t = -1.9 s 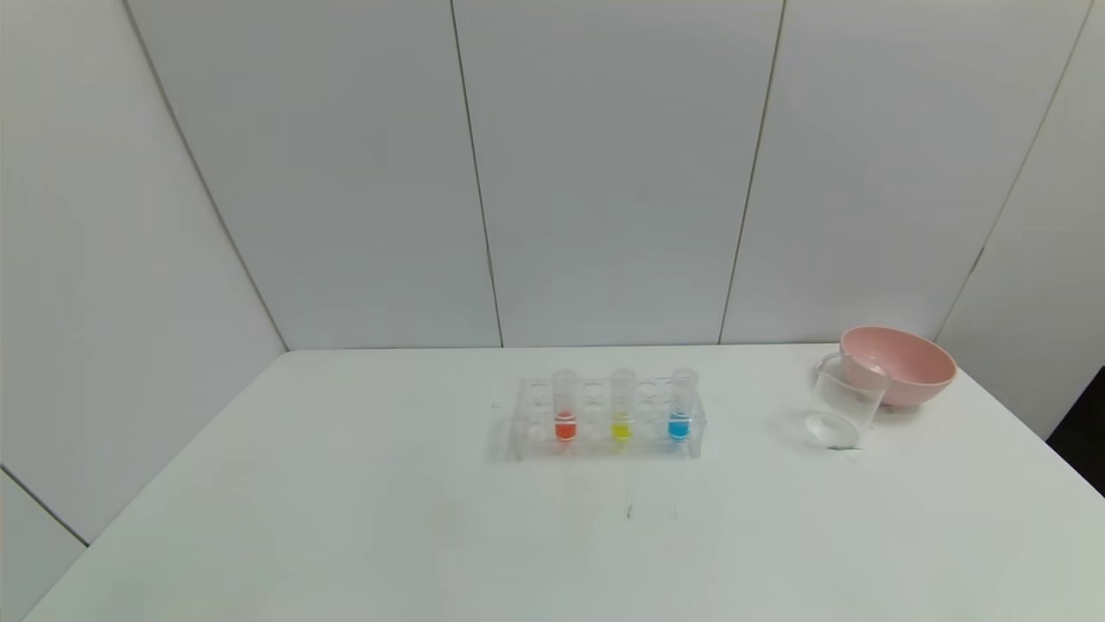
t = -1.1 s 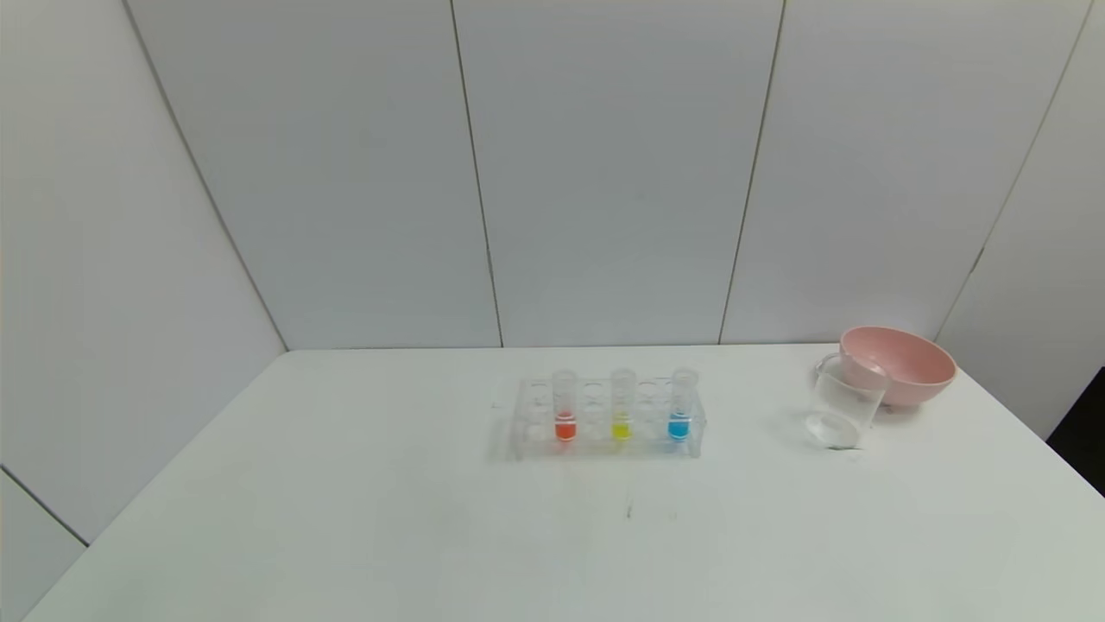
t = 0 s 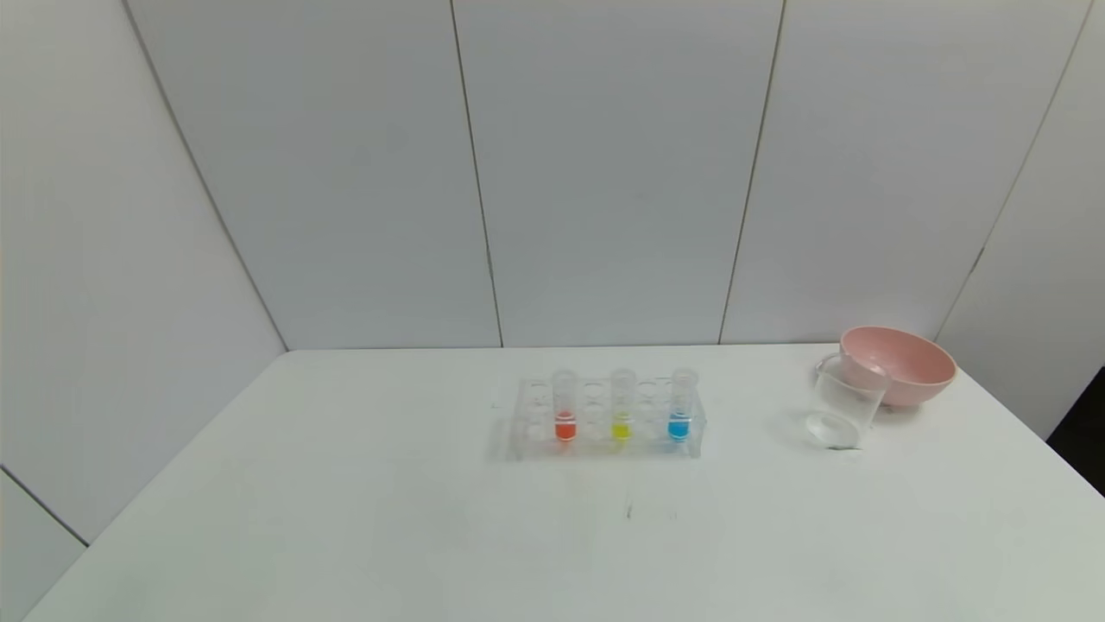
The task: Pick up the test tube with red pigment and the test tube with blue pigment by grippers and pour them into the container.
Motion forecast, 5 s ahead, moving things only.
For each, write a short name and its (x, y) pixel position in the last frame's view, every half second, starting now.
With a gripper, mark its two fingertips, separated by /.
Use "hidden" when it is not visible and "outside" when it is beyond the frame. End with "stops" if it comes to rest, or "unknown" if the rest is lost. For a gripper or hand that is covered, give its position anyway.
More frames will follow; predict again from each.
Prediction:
robot's right gripper: outside outside (1001, 468)/(1103, 451) (848, 411)/(938, 403) (662, 474)/(751, 456) (572, 479)/(655, 451) (530, 438)/(610, 412) (527, 401)/(601, 382) (529, 392)/(599, 375) (540, 390)/(589, 378) (554, 383)/(573, 378)

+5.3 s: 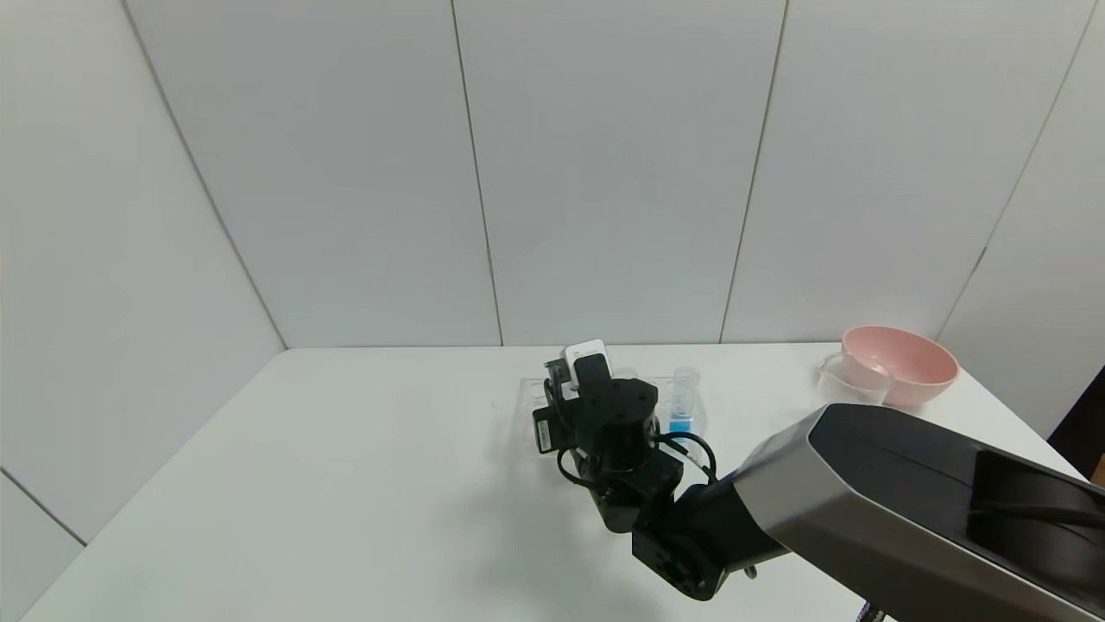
test tube with red pigment: hidden hidden hidden hidden (709, 422) (909, 409) (955, 390) (986, 371) (967, 337) (928, 339) (940, 341)
robot's right gripper: (554, 380)/(573, 375) (555, 342)/(575, 338) (553, 318)/(575, 314) (569, 362)/(591, 354) (693, 397)/(712, 384) (894, 381)/(909, 372) (964, 377)/(979, 371) (970, 344)/(986, 339) (944, 316)/(959, 310) (903, 324)/(915, 317) (903, 309)/(912, 295)

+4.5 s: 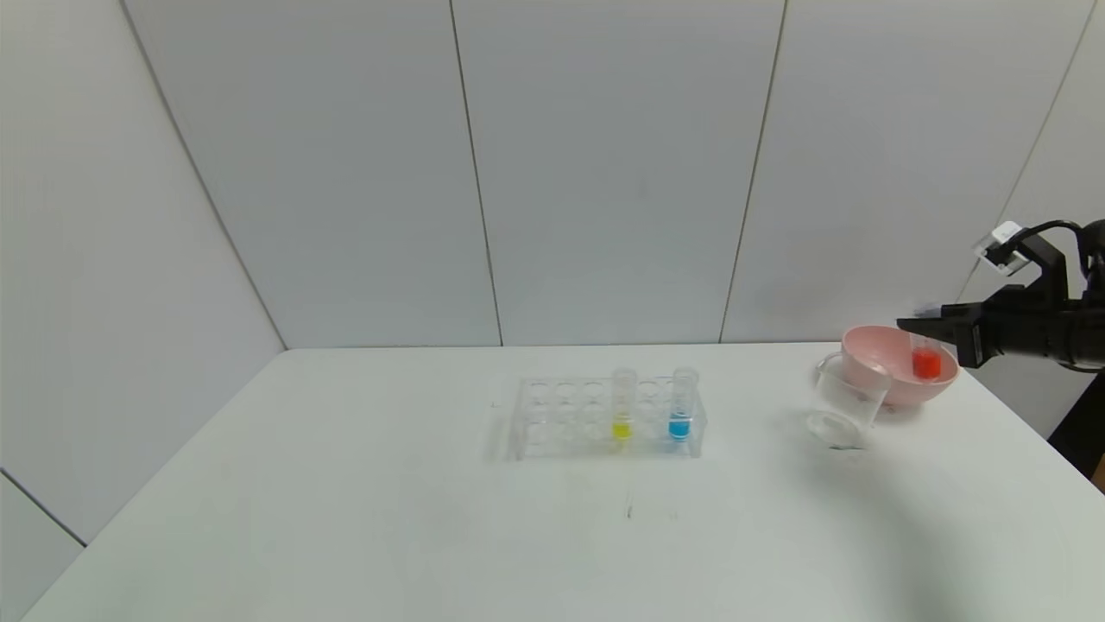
test tube with red pigment: (925, 339) (941, 342) (957, 345) (971, 347) (955, 347) (944, 346) (942, 341) (937, 335) (931, 327) (930, 320) (926, 312)
robot's right gripper: (903, 322)/(915, 314) (903, 312)/(912, 297) (913, 353)/(915, 335) (937, 351)/(936, 333) (920, 358)/(919, 340) (918, 352)/(917, 334) (913, 353)/(911, 335) (909, 349)/(906, 330) (908, 345)/(903, 326) (916, 336)/(908, 317) (913, 329)/(903, 311)

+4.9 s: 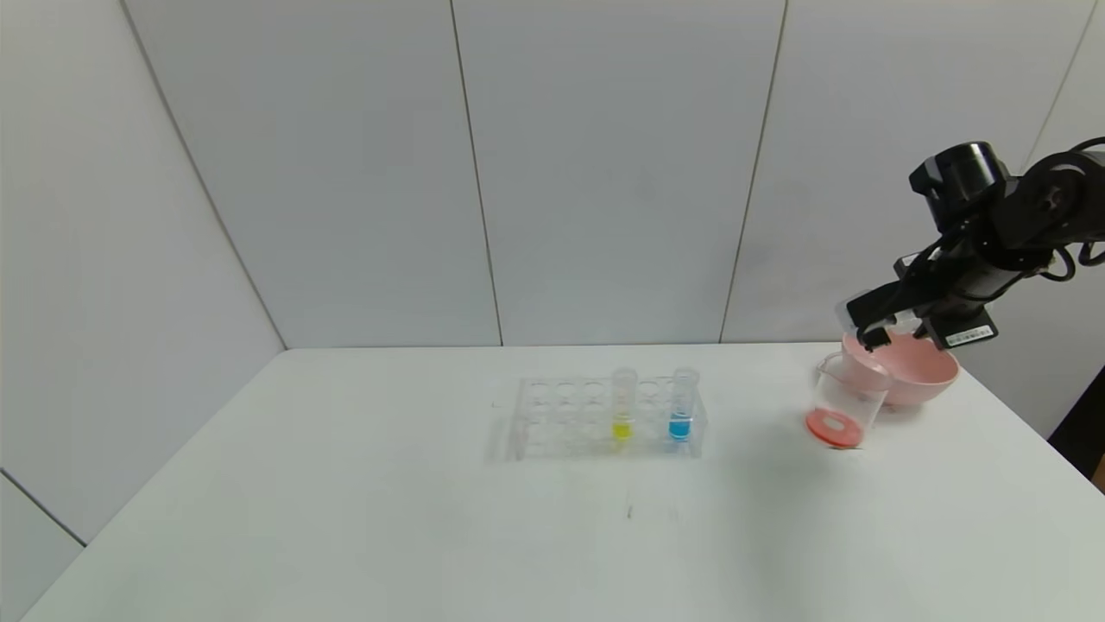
test tube with red pigment: (927, 313) (923, 310) (919, 306) (926, 309) (934, 313) (1015, 280) (1058, 273) (1067, 280) (1007, 301) (935, 315) (903, 330)
robot's right gripper: (916, 331)/(906, 313) (911, 325)/(902, 306) (908, 324)/(899, 305) (907, 322)/(902, 302) (891, 311)/(896, 293) (980, 252)/(989, 244) (1044, 250)/(1056, 247) (1060, 239)/(1078, 240) (993, 273)/(1011, 273) (926, 287)/(943, 287) (897, 297)/(921, 297)

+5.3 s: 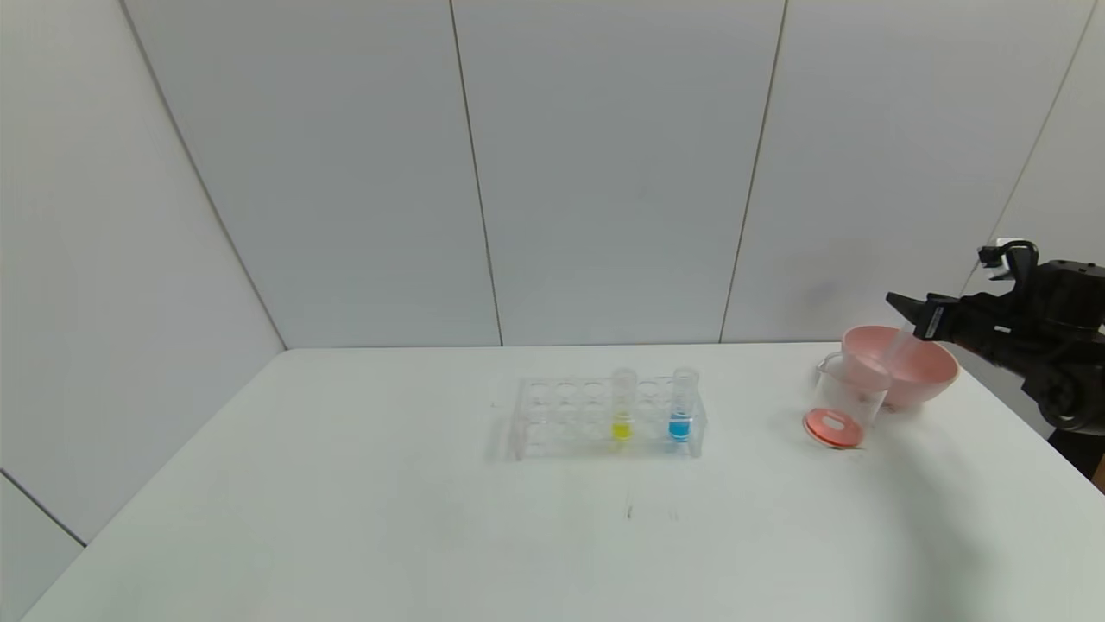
test tube with red pigment: (901, 342) (896, 370) stops
robot's right gripper: (891, 296)/(928, 297) (899, 302)/(951, 305) (902, 352)/(968, 358) (814, 413)/(898, 412) (727, 439)/(814, 432) (676, 429)/(757, 423) (662, 405)/(738, 398) (657, 398)/(730, 391) (655, 394)/(728, 388) (669, 396)/(711, 392) (680, 396)/(699, 394)

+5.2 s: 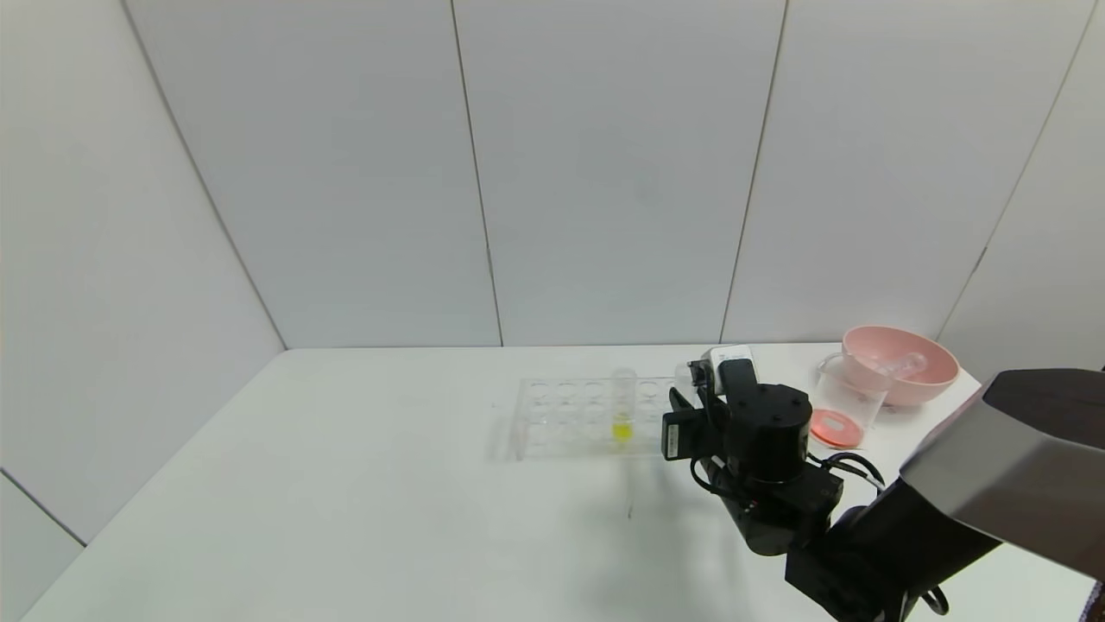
test tube with blue pigment: (684, 401) (692, 362) (704, 355) (717, 356) (767, 368) (872, 375) (954, 364) (961, 350) (932, 339) (937, 345) (942, 352)
robot's right gripper: (681, 392)/(700, 390) (689, 350)/(709, 347) (690, 338)/(711, 335) (698, 337)/(719, 333) (754, 364)/(773, 358) (881, 355)/(898, 351) (975, 351)/(990, 346) (957, 340)/(969, 331) (928, 326)/(936, 314) (927, 330)/(931, 317) (921, 338)/(924, 323)

